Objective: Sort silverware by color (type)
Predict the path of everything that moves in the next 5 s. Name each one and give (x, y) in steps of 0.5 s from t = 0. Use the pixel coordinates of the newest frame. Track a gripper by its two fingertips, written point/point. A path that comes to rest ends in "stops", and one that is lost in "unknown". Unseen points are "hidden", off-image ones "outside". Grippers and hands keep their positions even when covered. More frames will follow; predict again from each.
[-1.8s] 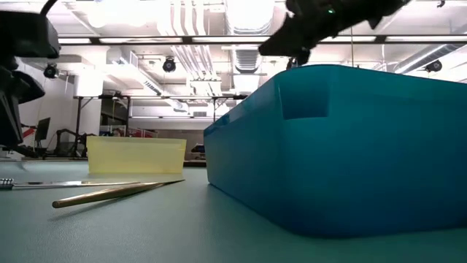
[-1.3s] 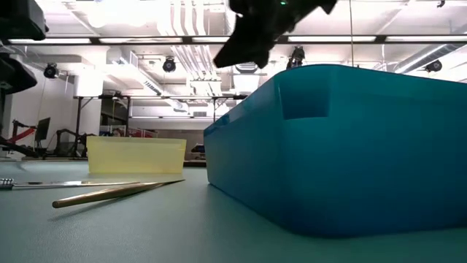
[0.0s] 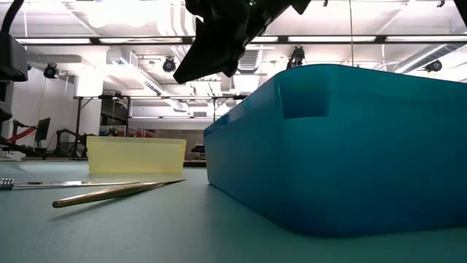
silver knife with green handle: (20, 185) (27, 185) (34, 184) (35, 184) (35, 184) (36, 184) (37, 183) stops
robot's right gripper: (178, 73)/(179, 75) (182, 70)/(182, 73) (180, 62)/(181, 65) (152, 49)/(154, 52) (100, 94)/(103, 95) (103, 147)/(106, 147) (118, 170)/(121, 169) (110, 150)/(114, 150) (124, 129)/(126, 131) (103, 133)/(113, 137) (100, 172)/(110, 172)

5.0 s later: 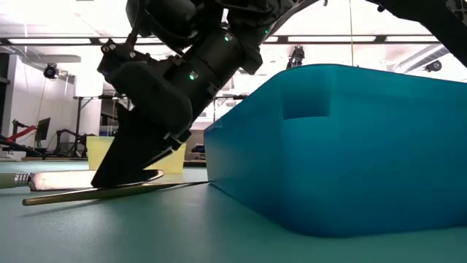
silver knife with green handle: (40, 180) (35, 178) (33, 164) (53, 133) (91, 128) (164, 97) (242, 76) (266, 53) (264, 37) (258, 27) (254, 22)
robot's left gripper: outside outside outside outside outside outside outside (147, 1)/outside outside (236, 10)/outside (244, 27)/(229, 7)
robot's right gripper: (100, 172)/(110, 172) (105, 176)/(106, 176) (99, 157)/(99, 157) (122, 126)/(122, 126) (148, 114)/(148, 114) (202, 62)/(202, 62) (263, 56)/(262, 56) (289, 35)/(289, 34) (304, 8)/(303, 7) (293, 3)/(292, 2) outside

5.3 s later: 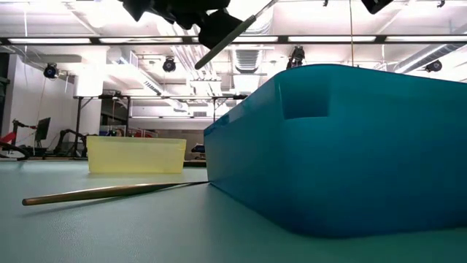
silver knife with green handle: (252, 19) (250, 17) (258, 20) (261, 18) (267, 4) (265, 2) (257, 1) (245, 0) (232, 0) (242, 0) (258, 0)
robot's left gripper: (243, 26)/(227, 5) (258, 29)/(243, 6) (256, 23)/(255, 21) (260, 20)/(259, 19) (265, 6)/(264, 4) outside outside outside outside outside outside

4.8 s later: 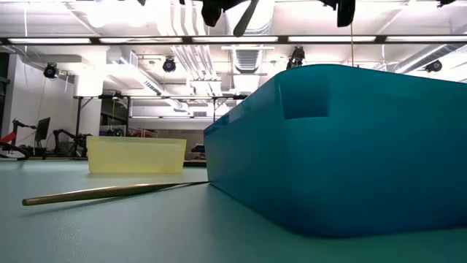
silver knife with green handle: (255, 0) (263, 0) (266, 0) (267, 0) (269, 0) (274, 4) (282, 22) (290, 49) hidden hidden hidden
robot's left gripper: outside outside outside outside outside outside (254, 15)/(259, 1) (221, 10)/(226, 2) (186, 3)/outside (174, 3)/outside (175, 5)/outside
robot's right gripper: outside outside outside outside outside outside (281, 1)/(281, 1) (292, 50)/(292, 49) (314, 88)/(314, 88) (341, 109)/(341, 109) (340, 117)/(340, 117)

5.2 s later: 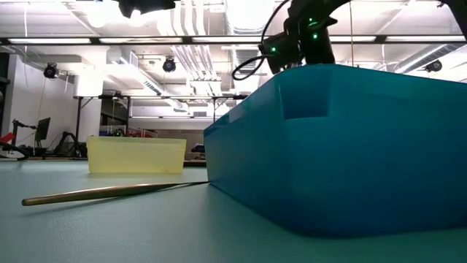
robot's left gripper: (175, 5)/outside (175, 5)/outside (175, 5)/outside (175, 6)/(180, 0) (175, 32)/(180, 22) (182, 43)/(187, 25) (192, 49)/(198, 21) (183, 65)/(196, 41) (177, 97)/(190, 82) (177, 117)/(190, 112) (167, 147)/(178, 146)
robot's right gripper: (336, 121)/(336, 121) (327, 133)/(327, 133) (318, 136)/(318, 134) (316, 134)/(316, 131) (309, 106)/(310, 104) (298, 87)/(300, 88) (305, 84)/(306, 85) (306, 59)/(307, 60) (307, 59)/(307, 59) (305, 53)/(305, 53) (303, 49)/(303, 49)

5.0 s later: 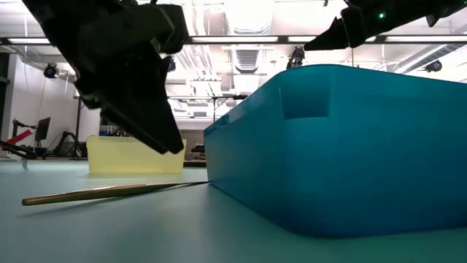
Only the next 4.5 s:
gold knife: (116, 191) (116, 191) (116, 191) (116, 191) (111, 191) (92, 183) (88, 161) (87, 150) (63, 180) (58, 186)
robot's left gripper: (167, 147)/(178, 146) (171, 158)/(183, 157) (171, 167)/(186, 167) (173, 183)/(189, 188) (166, 188)/(172, 190) (144, 182)/(144, 183) (139, 155)/(139, 155) (139, 118)/(139, 118) (96, 165)/(96, 165) (95, 148)/(100, 147)

